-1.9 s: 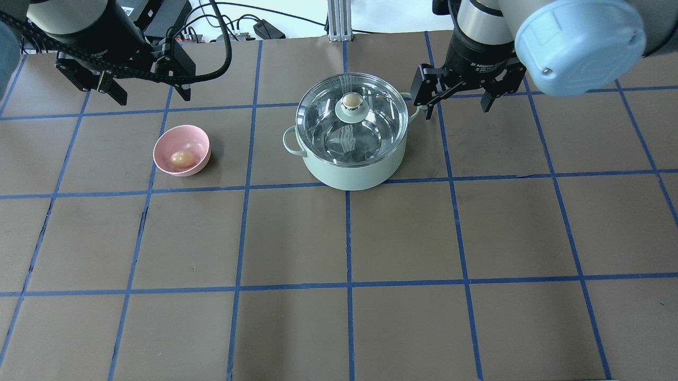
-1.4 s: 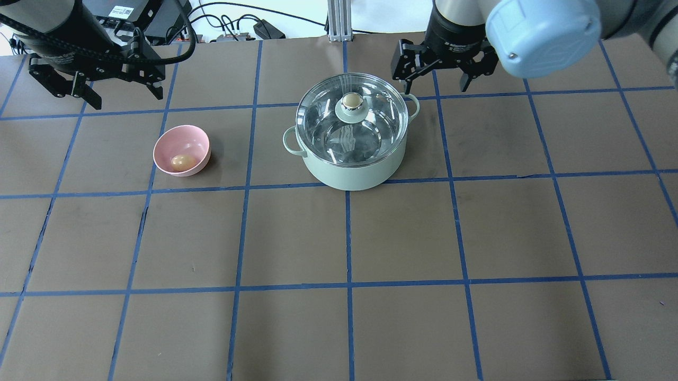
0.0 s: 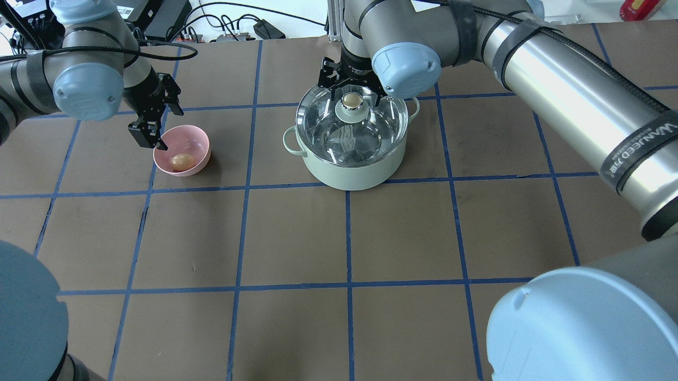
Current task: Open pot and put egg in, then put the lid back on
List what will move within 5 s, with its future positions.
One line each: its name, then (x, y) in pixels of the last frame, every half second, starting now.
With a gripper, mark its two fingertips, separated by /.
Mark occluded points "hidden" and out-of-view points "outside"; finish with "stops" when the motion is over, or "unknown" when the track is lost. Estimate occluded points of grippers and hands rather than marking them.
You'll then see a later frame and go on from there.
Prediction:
glass pot lid: (352, 120) (349, 122) (352, 120) (395, 113) (435, 112) (470, 113) (497, 115) stops
brown egg: (182, 162) (182, 162) (183, 160) (185, 160) (185, 160) (185, 161) (185, 162) (185, 160) (184, 157) (180, 142) (173, 118)
robot's left gripper: (164, 147)/(179, 116) (164, 155)/(174, 126) (174, 166)/(182, 141) (180, 171)/(188, 146) (183, 172)/(190, 148) (184, 174)/(191, 151) (186, 180)/(193, 157) (187, 178)/(192, 162) (187, 173)/(191, 159) (182, 160)/(186, 146) (176, 138)/(180, 122)
robot's right gripper: (336, 99)/(376, 105) (339, 108)/(362, 111) (337, 108)/(360, 111) (379, 98)/(405, 100) (436, 95)/(462, 95) (473, 95)/(498, 91) (489, 106)/(513, 102) stops

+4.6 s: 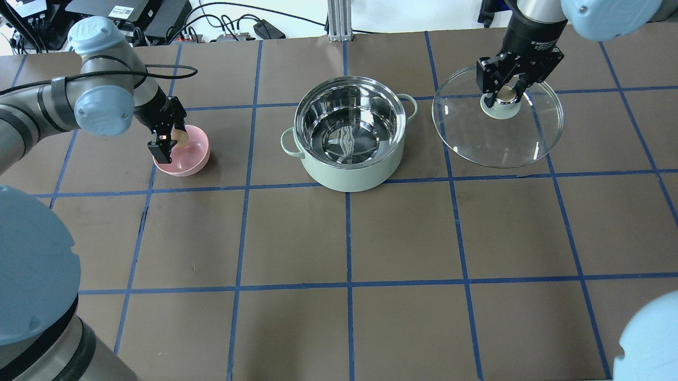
brown egg: (179, 138) (171, 111) (226, 107) (282, 102) (327, 101) (341, 112) (348, 121) (349, 125) (354, 132) (363, 138) (373, 141)
robot's left gripper: (182, 155)/(186, 140) (174, 131)/(178, 116) (222, 110)/(227, 92) (277, 108)/(281, 90) (331, 118)/(333, 100) (345, 127)/(345, 110) (349, 138)/(348, 122) (349, 142)/(348, 126) (350, 141)/(349, 124) (350, 144)/(349, 115) (350, 134)/(350, 105)

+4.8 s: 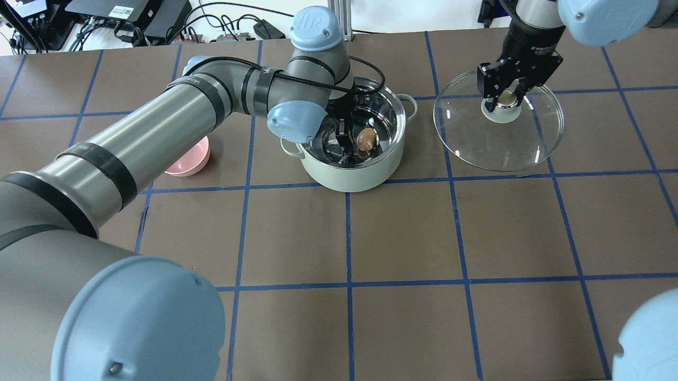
glass pot lid: (499, 120) (501, 119) (467, 111) (432, 104) (405, 105) (379, 108) (354, 111) (348, 117) (349, 122) stops
brown egg: (367, 140) (380, 142) stops
robot's left gripper: (350, 142)/(350, 114) (341, 116)/(344, 88) (266, 89)/(280, 58) (171, 71)/(202, 43) (115, 69)/(171, 55) (106, 80)/(166, 78) (109, 67)/(166, 68) (116, 71)/(172, 69) (118, 74)/(174, 72) stops
robot's right gripper: (490, 111)/(514, 106) (492, 111)/(515, 106) (490, 105)/(514, 101) (429, 92)/(455, 91) (369, 86)/(395, 88) (342, 89)/(365, 93) (336, 95)/(359, 100) (338, 102)/(360, 107) (339, 109)/(362, 113) stops

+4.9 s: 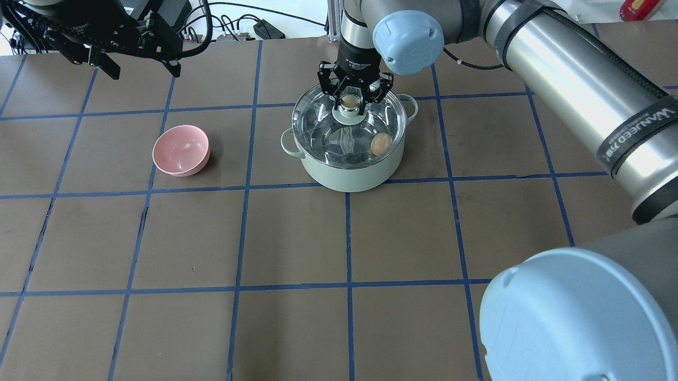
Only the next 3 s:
robot's right gripper: (339, 109)/(361, 114) (340, 109)/(362, 113) (340, 109)/(362, 114) (342, 107)/(366, 110) (337, 102)/(379, 108) (375, 96)/(422, 101) (447, 93)/(499, 94)

